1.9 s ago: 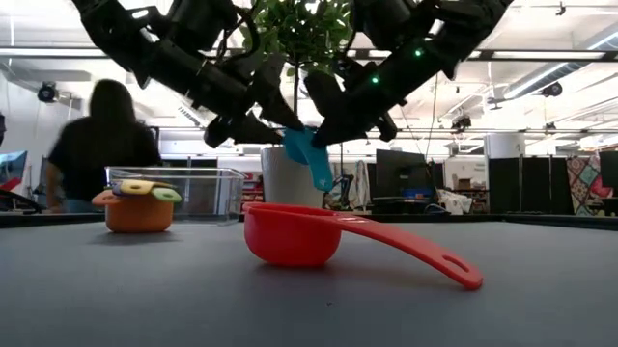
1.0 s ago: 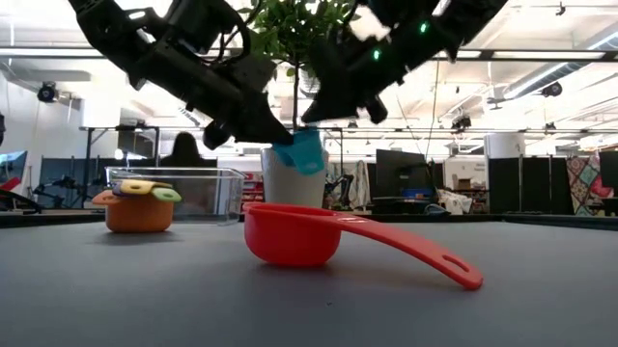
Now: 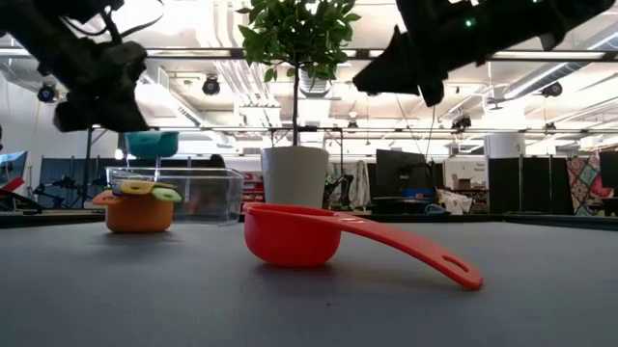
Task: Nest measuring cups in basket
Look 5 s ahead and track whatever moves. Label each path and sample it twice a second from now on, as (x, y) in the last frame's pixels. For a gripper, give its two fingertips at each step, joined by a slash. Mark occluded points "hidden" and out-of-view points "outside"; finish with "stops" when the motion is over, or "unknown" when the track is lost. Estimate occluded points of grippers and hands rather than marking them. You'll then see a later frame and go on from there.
teal measuring cup: (152, 144) (150, 163) (148, 183) (147, 191) stops
red measuring cup: (333, 238) (333, 238) (333, 238) (333, 238) (333, 238) (333, 238) (333, 238) (333, 238) (340, 222) (231, 156) (230, 143)
robot's left gripper: (149, 140)/(149, 140) (133, 157)/(134, 157) (130, 163)/(133, 162) (142, 154)/(154, 147) (193, 88)/(196, 74) (190, 80)/(189, 64) (184, 79)/(180, 64) (183, 84)/(180, 68) (183, 86)/(181, 71) (184, 92)/(183, 78) (168, 110)/(168, 96)
robot's right gripper: (353, 84)/(355, 87) (355, 86)/(357, 89) (352, 77)/(354, 80) (348, 64)/(349, 69) (349, 98)/(349, 104) (313, 140)/(315, 150) (289, 176)/(292, 193) (296, 215)/(294, 228) (307, 229)/(307, 229) (241, 147)/(241, 147) (237, 130)/(237, 130)

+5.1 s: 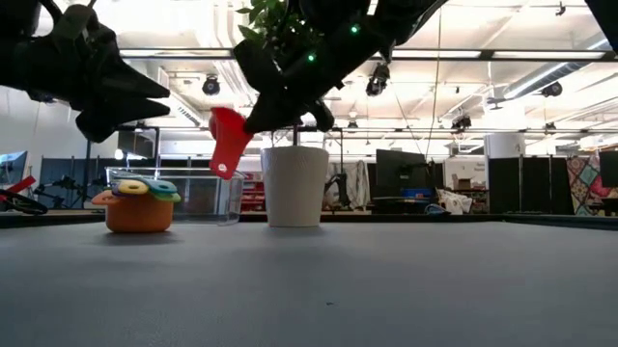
red measuring cup: (230, 140) (229, 126) (228, 123) (222, 118) (212, 112) (203, 105) (170, 116) (142, 140) (132, 172) (136, 182) (137, 185)
robot's left gripper: (168, 109)/(168, 96) (177, 115)/(179, 102) (187, 115)/(192, 93) (205, 119)/(215, 100) (210, 132)/(221, 120) (211, 114)/(211, 114) (166, 130)/(166, 130) (149, 132)/(149, 132) (133, 161)/(136, 155) (124, 147)/(134, 120) (161, 100)/(164, 78)
robot's right gripper: (244, 132)/(244, 132) (250, 117)/(250, 117) (249, 116)/(249, 116) (248, 114)/(248, 114) (241, 109)/(241, 109) (234, 87)/(235, 88) (272, 87)/(280, 93) (320, 68)/(326, 79) (322, 68)/(328, 80) (334, 77)/(340, 88) (425, 157)/(429, 162)

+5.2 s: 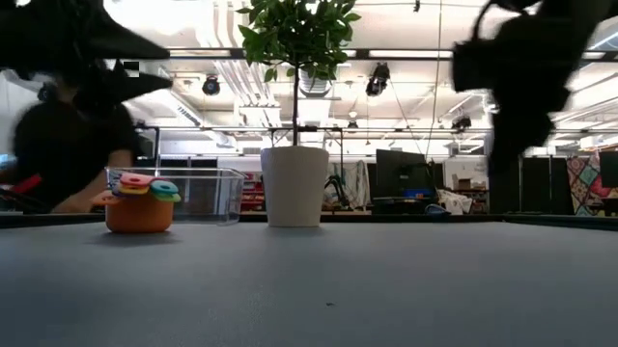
dark blue measuring cup: hidden hidden hidden hidden (389, 153) (222, 157) (171, 164) (156, 163) (176, 175) (226, 213) (238, 222)
robot's left gripper: (171, 81)/(168, 55) (174, 84)/(169, 63) (175, 86)/(170, 65) (177, 79)/(178, 62) (165, 74)/(169, 57) (140, 81)/(145, 68) (133, 111)/(138, 99) (130, 126)/(138, 108) (130, 127)/(139, 107) (129, 127)/(138, 108) (129, 131)/(137, 112)
robot's right gripper: (493, 167)/(493, 176) outside outside outside (377, 155)/(377, 155) (228, 157)/(228, 157) (180, 162)/(180, 162) (170, 161)/(171, 161) (166, 158)/(174, 163) (203, 159)/(214, 165) (248, 220)/(253, 215)

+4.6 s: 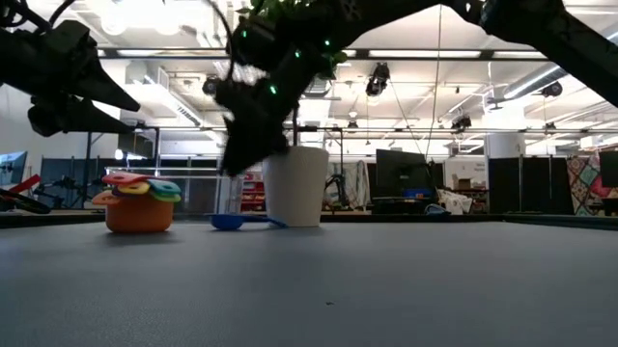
dark blue measuring cup: (238, 222) (238, 222) (232, 222) (230, 223) (229, 223) (238, 210) (196, 151) (173, 141) (167, 148) (156, 170) (157, 179)
robot's left gripper: (129, 128)/(138, 108) (129, 132)/(137, 113) (129, 133)/(137, 115) (129, 133)/(137, 115) (128, 135)/(136, 117) (128, 135)/(136, 117) (128, 112)/(135, 96) stops
robot's right gripper: (220, 175)/(229, 179) (248, 223)/(252, 217) (234, 218)/(237, 211) (227, 220)/(229, 211) (225, 230)/(227, 220) (220, 216)/(220, 216) (166, 137)/(166, 137) (147, 124)/(147, 124) (141, 129)/(142, 129) (127, 145)/(133, 148) (146, 119)/(159, 128)

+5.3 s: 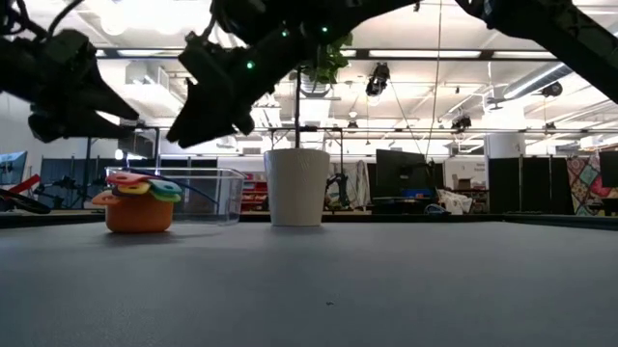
teal measuring cup: (150, 193) (150, 193) (150, 193) (149, 193) (149, 193) (148, 195) (140, 195) (129, 194) (128, 194) (127, 194) (125, 190)
red measuring cup: (134, 184) (134, 184) (134, 184) (134, 185) (134, 187) (132, 189) (129, 188) (127, 184) (123, 185) (118, 185) (117, 182)
dark blue measuring cup: (157, 184) (157, 184) (157, 184) (157, 183) (157, 183) (156, 181) (145, 180) (133, 179) (132, 180) (131, 181) (127, 177)
orange measuring cup: (137, 211) (137, 211) (137, 211) (137, 211) (137, 211) (136, 212) (127, 212) (118, 210) (116, 211) (114, 211) (119, 209)
green measuring cup: (146, 201) (146, 201) (146, 201) (146, 201) (146, 202) (145, 204) (136, 204) (126, 201) stops
yellow measuring cup: (137, 195) (137, 195) (137, 195) (137, 195) (137, 196) (136, 198) (131, 198) (126, 197) (123, 197) stops
robot's left gripper: (130, 133)/(137, 116) (127, 151)/(138, 137) (125, 161)/(139, 149) (113, 181)/(129, 171) (110, 186)/(126, 176) (108, 187)/(124, 177) (106, 185)/(120, 174) (107, 157)/(119, 144) (91, 167)/(92, 150) (86, 202)/(93, 196) (96, 197)/(106, 192)
robot's right gripper: (169, 140)/(179, 145) (179, 122)/(185, 130) (211, 160)/(212, 160) (214, 164)/(214, 164) (213, 163)/(213, 163) (203, 164)/(203, 164) (190, 195)/(190, 195) (184, 200)/(184, 200) (180, 200)/(180, 200) (170, 198)/(170, 198) (150, 188)/(150, 188)

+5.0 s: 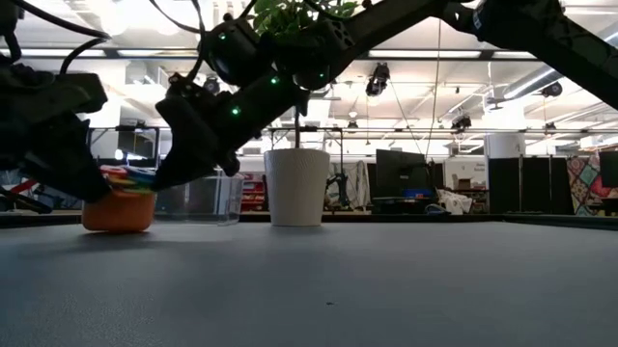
teal measuring cup: (125, 190) (126, 192) (126, 193) (124, 193) (122, 194) (119, 194) (115, 194) stops
orange measuring cup: (119, 209) (122, 210) (122, 210) (120, 210) (119, 210) (114, 210) (108, 209) stops
green measuring cup: (123, 200) (124, 201) (124, 201) (122, 201) (121, 201) (117, 201) (112, 201) stops
robot's left gripper: (96, 197)/(106, 192) (100, 195)/(111, 189) (75, 205)/(87, 203) (81, 198)/(97, 195) (67, 186)/(80, 184) (48, 199)/(65, 197) (44, 209)/(61, 212) (40, 199)/(54, 200) (114, 119)/(115, 120) (149, 135)/(135, 138) (166, 158)/(143, 161)
robot's right gripper: (150, 188)/(150, 188) (149, 187)/(149, 187) (161, 198)/(161, 198) (149, 194)/(149, 194) (135, 182)/(135, 182) (164, 182)/(164, 182) (175, 192)/(175, 192) (179, 186)/(179, 186) (232, 132)/(232, 132) (289, 113)/(289, 113) (292, 117)/(292, 117)

